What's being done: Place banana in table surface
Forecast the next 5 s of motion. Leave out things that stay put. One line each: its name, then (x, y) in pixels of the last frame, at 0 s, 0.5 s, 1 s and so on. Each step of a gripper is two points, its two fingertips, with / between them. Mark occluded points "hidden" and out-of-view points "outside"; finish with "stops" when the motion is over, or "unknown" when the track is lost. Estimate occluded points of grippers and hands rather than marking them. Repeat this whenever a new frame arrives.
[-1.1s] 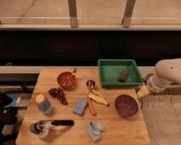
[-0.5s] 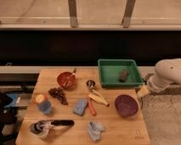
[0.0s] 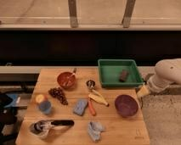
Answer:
robot's right gripper: (140, 95)/(158, 90) (140, 95)/(158, 90) (140, 95)/(158, 90) (134, 92)/(151, 86) (114, 90)/(127, 80) (107, 92)/(119, 80) (105, 94)/(118, 82) (95, 98)/(106, 87) (94, 99)/(104, 87) (95, 101)/(105, 90) (97, 103)/(107, 94)

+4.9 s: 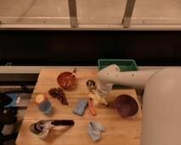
partly peeled yellow banana: (99, 98) (99, 99) (99, 97) (102, 87) (106, 77) (107, 78) (106, 85) (104, 93) (103, 97) stops
robot's right gripper: (96, 103)/(107, 93) (100, 101)/(104, 98) (102, 98)/(103, 98) (106, 90)/(107, 89) (111, 77)/(112, 76) (113, 77)/(114, 76) (110, 86)/(111, 85) (105, 96)/(110, 93) (101, 100)/(112, 94) (102, 98)/(113, 92) (111, 90)/(123, 84)

